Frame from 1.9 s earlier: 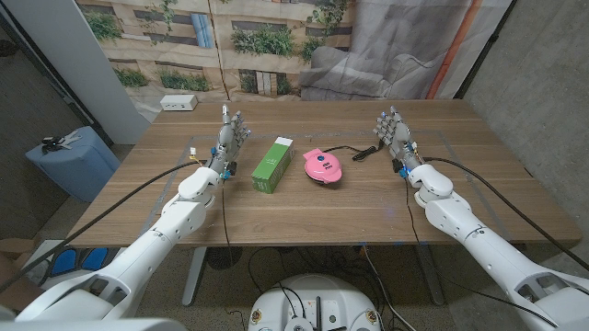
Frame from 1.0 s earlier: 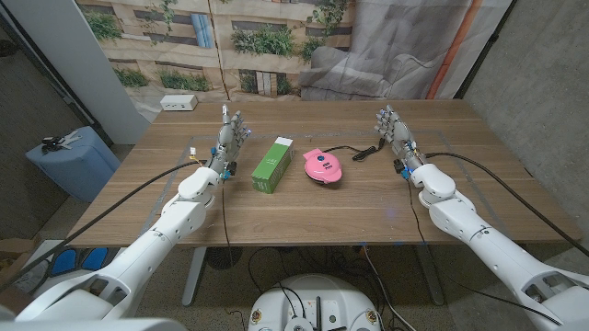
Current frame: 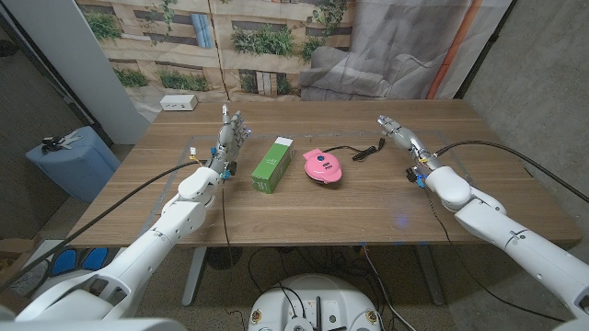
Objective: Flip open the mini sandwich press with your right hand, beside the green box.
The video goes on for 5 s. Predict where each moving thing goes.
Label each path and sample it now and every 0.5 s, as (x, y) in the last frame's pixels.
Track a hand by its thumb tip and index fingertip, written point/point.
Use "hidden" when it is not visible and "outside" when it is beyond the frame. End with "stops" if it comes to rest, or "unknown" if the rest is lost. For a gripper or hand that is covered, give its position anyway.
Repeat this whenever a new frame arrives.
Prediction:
right robot hand: (378, 120)/(380, 117) (369, 131)/(373, 120) (362, 143)/(364, 126) (354, 155)/(359, 130) (349, 165)/(350, 134) (342, 174)/(341, 138) (339, 179)/(335, 140) (339, 183)/(333, 143) (340, 186)/(332, 144) (338, 188)/(331, 147) (338, 188)/(327, 149)

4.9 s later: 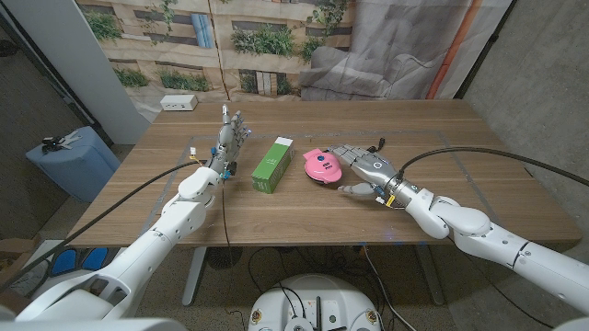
right robot hand: (338, 188)/(328, 149) (337, 188)/(324, 150) (337, 188)/(321, 150) (336, 185)/(320, 149) (337, 183)/(320, 148) (337, 181)/(322, 144) (336, 181)/(324, 142) (335, 180)/(324, 141) (335, 178)/(325, 138) (334, 174)/(325, 134) (334, 171)/(326, 131)

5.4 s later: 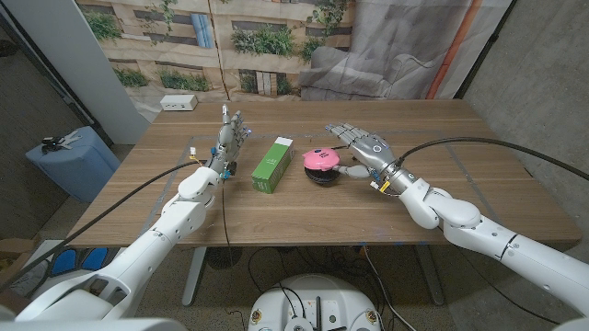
right robot hand: (333, 168)/(326, 128) (331, 164)/(325, 124) (330, 159)/(324, 118) (329, 154)/(323, 113) (329, 151)/(322, 109) (332, 154)/(325, 113) (335, 165)/(328, 124) (335, 174)/(327, 134) (334, 181)/(326, 142) (334, 186)/(324, 149) (334, 187)/(322, 151)

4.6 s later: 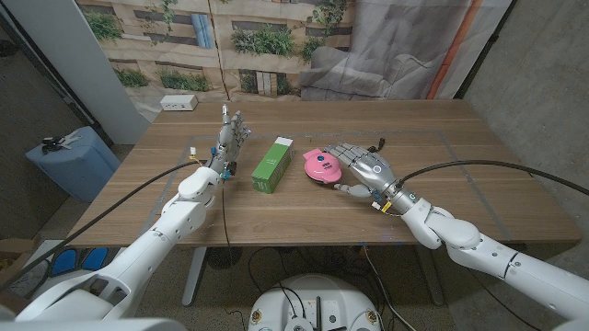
right robot hand: (334, 187)/(323, 150) (334, 188)/(321, 152) (334, 187)/(319, 155) (332, 186)/(318, 157) (331, 184)/(318, 157) (331, 181)/(318, 155) (330, 179)/(318, 153) (329, 176)/(318, 149) (328, 171)/(319, 145) (325, 166)/(319, 138) (323, 160)/(318, 133)

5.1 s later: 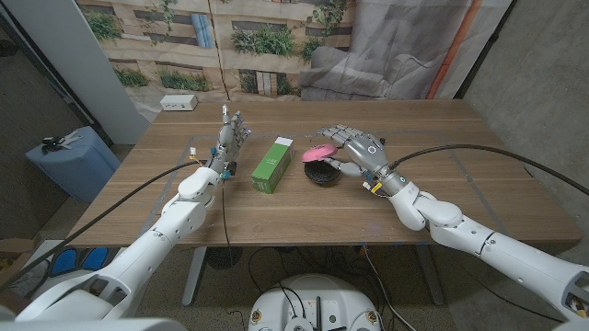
pink mini sandwich press: (320, 164) (320, 163) (319, 162) (319, 161) (318, 159) (318, 158) (318, 156) (317, 155) stops
right robot hand: (323, 159)/(318, 132) (321, 155)/(314, 129) (318, 152)/(311, 126) (317, 150)/(308, 123) (314, 146)/(306, 120) (312, 144)/(303, 118) (310, 142)/(301, 117) (307, 140)/(298, 116) (305, 137)/(295, 115) (303, 135)/(292, 114) (300, 135)/(289, 115)

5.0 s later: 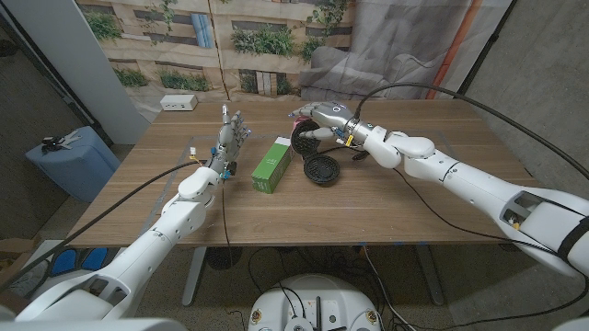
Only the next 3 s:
right robot hand: (300, 135)/(289, 115) (299, 132)/(287, 110) (299, 129)/(288, 106) (303, 125)/(294, 101) (311, 122)/(305, 96) (322, 119)/(320, 95) (328, 117)/(329, 95)

